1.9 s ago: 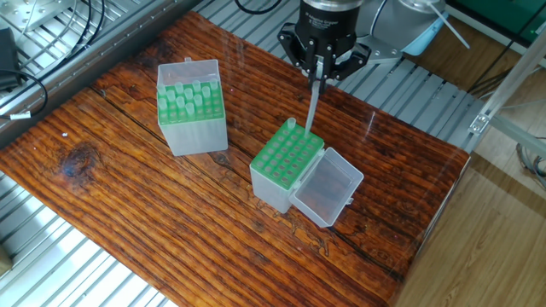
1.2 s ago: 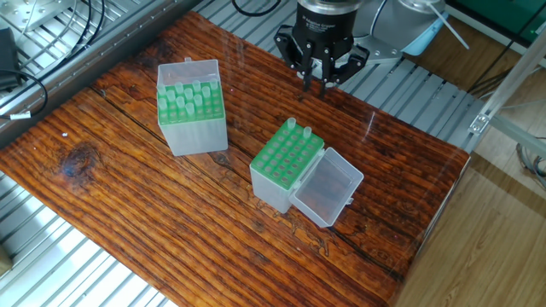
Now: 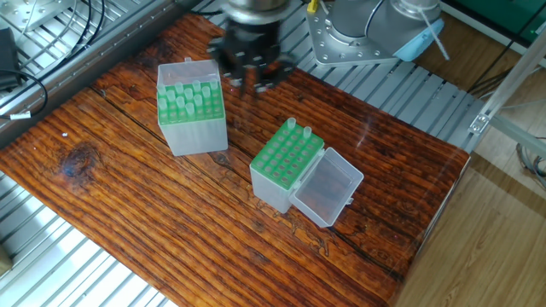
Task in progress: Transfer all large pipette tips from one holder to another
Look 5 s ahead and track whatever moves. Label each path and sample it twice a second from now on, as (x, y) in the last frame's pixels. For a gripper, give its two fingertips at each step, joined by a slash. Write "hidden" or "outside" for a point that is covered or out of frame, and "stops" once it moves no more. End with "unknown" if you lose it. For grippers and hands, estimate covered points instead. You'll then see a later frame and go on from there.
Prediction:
gripper: (258, 96)/(243, 93) (240, 100)/(224, 97) (230, 99)/(215, 95) (195, 108)/(179, 104) (185, 116)/(168, 113) (193, 116)/(176, 114) (197, 112)/(180, 111) stops

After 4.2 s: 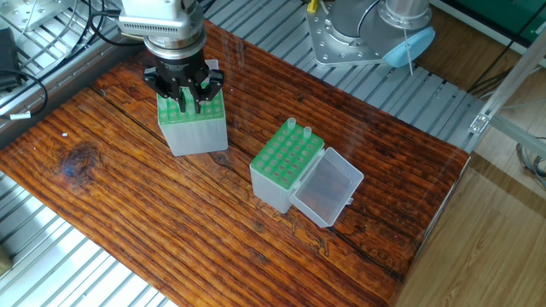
clear large pipette tip: (194, 127) (194, 127) (194, 127) (194, 127) (194, 127) (193, 126) (192, 122) (191, 120) (188, 118) (187, 113) (186, 106)
gripper: (201, 109)/(185, 109) (200, 110)/(185, 110) (199, 112)/(184, 111) (198, 113)/(185, 111) (197, 113)/(187, 112) (197, 112)/(189, 111) (197, 107)/(189, 106) (193, 104)/(186, 103) (190, 104)/(183, 103) (190, 100)/(182, 98) (188, 93)/(180, 92)

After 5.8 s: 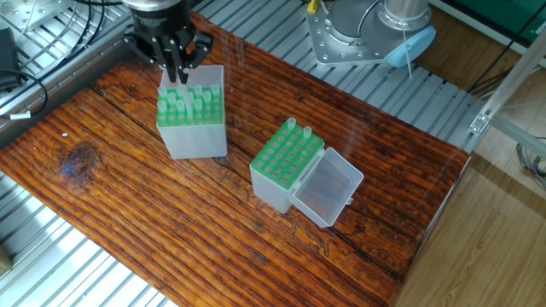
clear large pipette tip: (184, 95) (183, 91) (178, 94) (175, 95) (178, 87) (181, 78) (202, 74) (221, 75) (232, 76) (227, 69) (238, 68)
gripper: (186, 78)/(178, 77) (186, 70)/(178, 69) (178, 79)/(170, 78) (177, 80)/(168, 79) (181, 68)/(173, 67) (183, 57)/(175, 56) (201, 53)/(192, 52) (230, 53)/(222, 51) (235, 51)/(230, 50) (229, 46)/(223, 45) (248, 48)/(242, 47)

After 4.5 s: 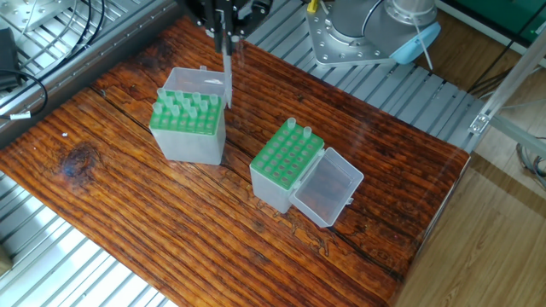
clear large pipette tip: (227, 69) (238, 68) (269, 73) (280, 78) (287, 82) (290, 84) (297, 84) (322, 94) (324, 100) (320, 104) (320, 104)
gripper: (231, 47)/(225, 46) (239, 47)/(232, 46) (281, 60)/(274, 59) (295, 71)/(289, 69) (304, 79)/(297, 76) (300, 74)/(295, 72) (301, 71)/(294, 69) (332, 82)/(327, 81) (339, 86)/(333, 84) (330, 90)/(324, 89) (328, 91)/(322, 89)

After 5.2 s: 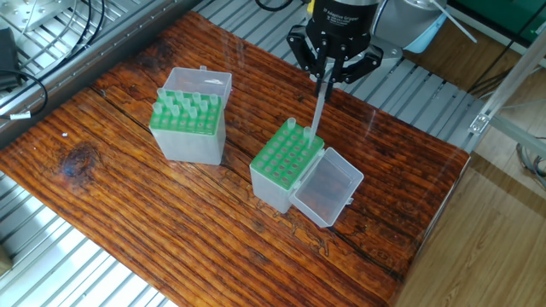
clear large pipette tip: (320, 104) (320, 104) (321, 104) (321, 104) (321, 106) (321, 108) (319, 112) (317, 121) (314, 129) (306, 163) (306, 163)
gripper: (329, 89)/(324, 88) (331, 88)/(325, 86) (331, 88)/(326, 87) (330, 89)/(325, 87) (330, 91)/(325, 89) (330, 93)/(324, 91) (332, 95)/(322, 92) (333, 96)/(319, 92) (333, 98)/(317, 94) (332, 99)/(315, 95) (308, 100)/(292, 96)

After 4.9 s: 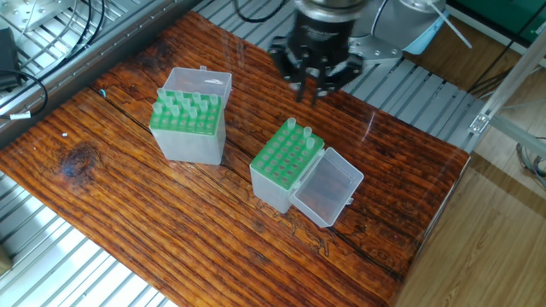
gripper: (320, 98)/(304, 94) (270, 103)/(254, 100) (240, 103)/(222, 101) (240, 101)/(225, 98) (218, 101)/(204, 97) (181, 100)/(167, 96) (184, 112)/(168, 108) (198, 119)/(183, 115) (198, 119)/(183, 116) (199, 118)/(184, 115) (202, 116)/(187, 113)

